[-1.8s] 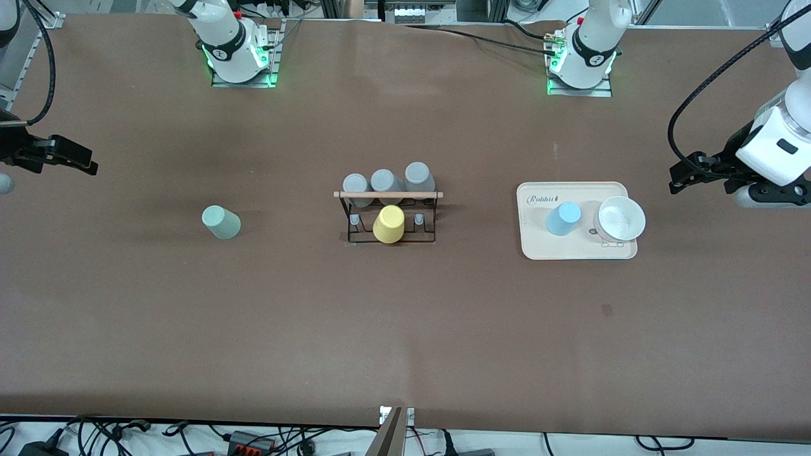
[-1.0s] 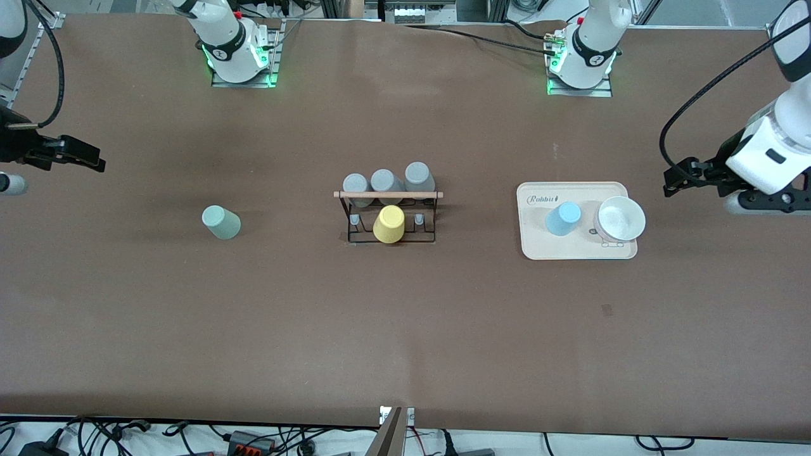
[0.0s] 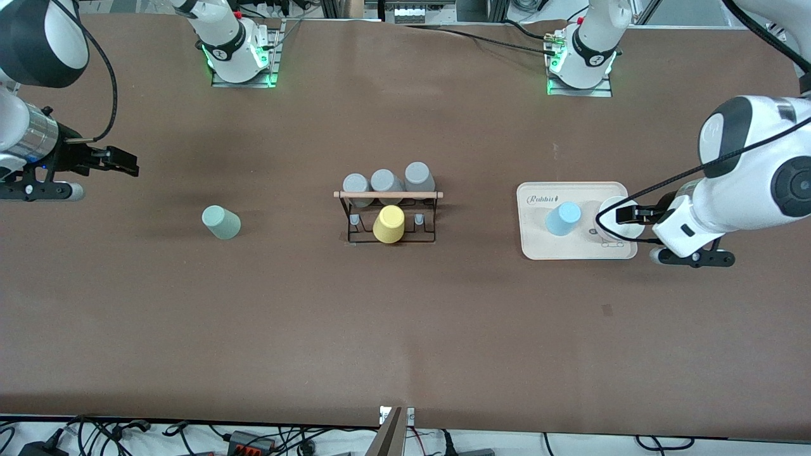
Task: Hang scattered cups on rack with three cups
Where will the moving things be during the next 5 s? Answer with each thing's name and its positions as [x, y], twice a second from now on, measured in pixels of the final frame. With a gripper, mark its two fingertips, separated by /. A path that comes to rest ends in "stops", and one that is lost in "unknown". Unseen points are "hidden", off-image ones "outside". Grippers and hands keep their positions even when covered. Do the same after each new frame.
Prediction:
light blue cup: [564, 218] [564, 218] [564, 218] [564, 218] [564, 218] [566, 220] [554, 230] [505, 239] [448, 235] [426, 228] [422, 225]
robot's left gripper: [620, 220]/[662, 221] [587, 222]/[625, 225] [566, 218]/[601, 222] [559, 215]/[592, 219] [549, 211]/[582, 215] [555, 213]/[577, 215] [565, 224]/[591, 227] [507, 224]/[534, 234] [437, 210]/[463, 224] [420, 205]/[446, 218] [414, 200]/[438, 213]
robot's right gripper: [90, 172]/[135, 172] [114, 178]/[157, 176] [123, 176]/[165, 174] [124, 175]/[166, 173] [126, 174]/[168, 172] [128, 173]/[170, 171] [129, 173]/[170, 171] [136, 179]/[176, 177] [158, 205]/[196, 202] [180, 215]/[215, 212] [187, 217]/[221, 214]

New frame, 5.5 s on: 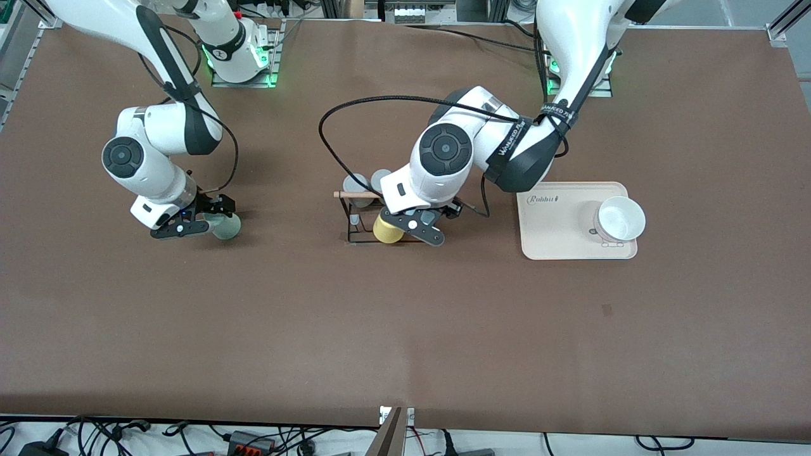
mint green cup: [222, 223] [222, 224] [222, 224] [221, 225] [213, 222] [236, 219] [286, 219] [341, 221] [347, 222] [353, 223] [357, 224]
robot's left gripper: [411, 200]/[436, 211] [412, 200]/[435, 211] [414, 205]/[437, 215] [414, 206]/[449, 220] [515, 237]/[560, 243] [633, 247]/[683, 247] [694, 208]/[749, 208] [673, 192]/[723, 192] [683, 189]/[736, 189] stops
robot's right gripper: [194, 219]/[228, 215] [197, 219]/[231, 214] [199, 219]/[232, 214] [205, 219]/[228, 216] [197, 218]/[221, 215] [201, 206]/[231, 204] [269, 205]/[298, 206] [324, 206]/[353, 207] [339, 210]/[367, 210] stops

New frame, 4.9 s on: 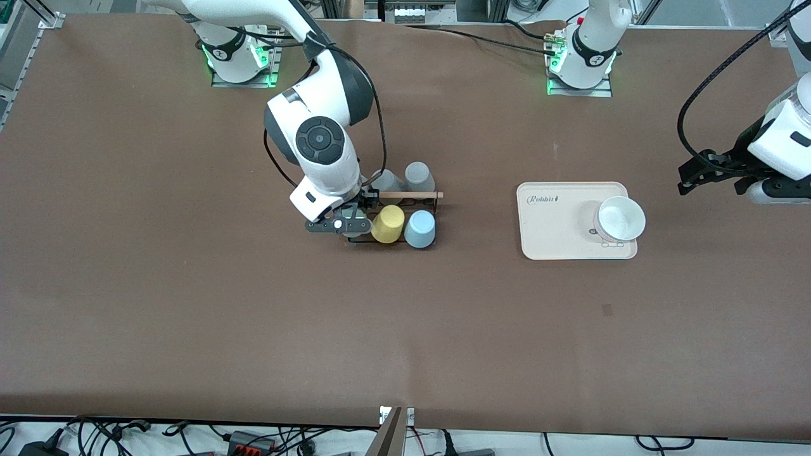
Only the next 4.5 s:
robot's right gripper: [337, 209]/[363, 209] [338, 211]/[364, 211] [340, 213]/[368, 213] [333, 214]/[371, 214] [253, 203]/[297, 208] [99, 197]/[146, 202] [21, 163]/[74, 173] [23, 157]/[76, 163] stops

